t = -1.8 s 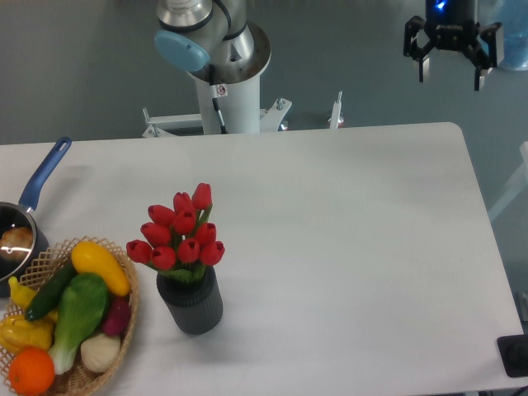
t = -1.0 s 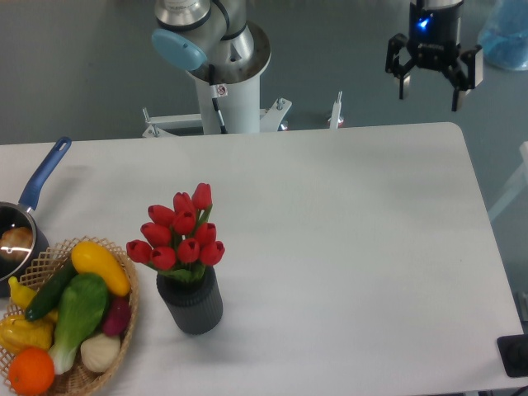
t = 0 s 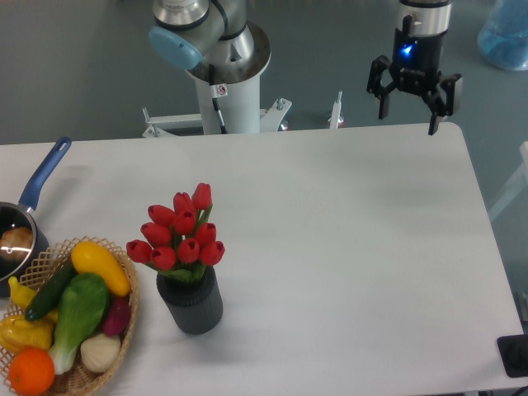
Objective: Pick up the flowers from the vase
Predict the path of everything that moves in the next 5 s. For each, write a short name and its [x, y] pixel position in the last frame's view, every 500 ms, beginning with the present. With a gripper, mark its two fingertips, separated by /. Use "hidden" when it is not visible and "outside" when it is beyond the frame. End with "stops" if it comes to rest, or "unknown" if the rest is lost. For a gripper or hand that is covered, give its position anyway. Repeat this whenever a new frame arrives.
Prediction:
gripper: [430, 132]/[384, 118] [421, 141]/[374, 127] [404, 163]/[357, 147] [379, 179]/[336, 159] [319, 207]/[284, 179] [280, 232]/[248, 200] [262, 248]/[231, 215] [245, 256]/[215, 221] [225, 259]/[197, 221] [218, 262]/[191, 225] [206, 269]/[181, 230]

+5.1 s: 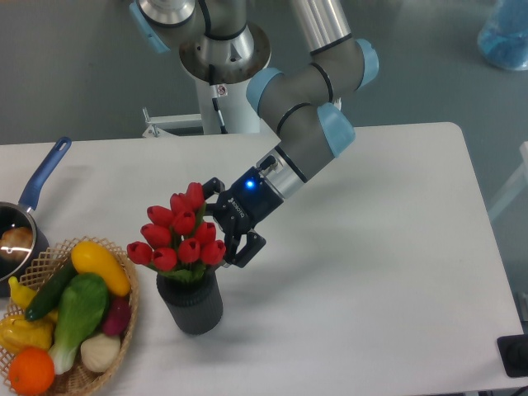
red tulip bouquet: [180, 244] [180, 245] [180, 246] [179, 246] [174, 245] [174, 245] [175, 243] [177, 238] [178, 225] [179, 212] [183, 197]
gripper: [206, 269]/[181, 230] [201, 271]/[176, 231] [193, 283]/[170, 242] [186, 281]/[165, 243] [181, 278]/[166, 250] [180, 273]/[170, 254] [181, 273]/[170, 254] [181, 270]/[170, 251] [191, 259]/[177, 240] [184, 243]/[169, 223] [180, 233]/[165, 212]

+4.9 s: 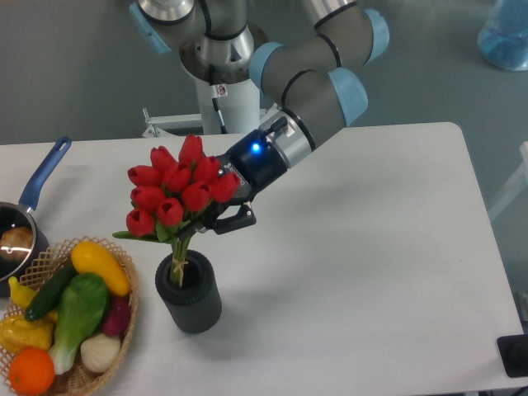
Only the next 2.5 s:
red tulip bouquet: [180, 201] [195, 183] [199, 164] [213, 154] [242, 152] [271, 150]
gripper: [181, 236]/[165, 216] [198, 223]/[180, 202] [203, 202]/[184, 182] [194, 182]/[173, 160] [236, 184]/[214, 165] [271, 188]/[248, 170]

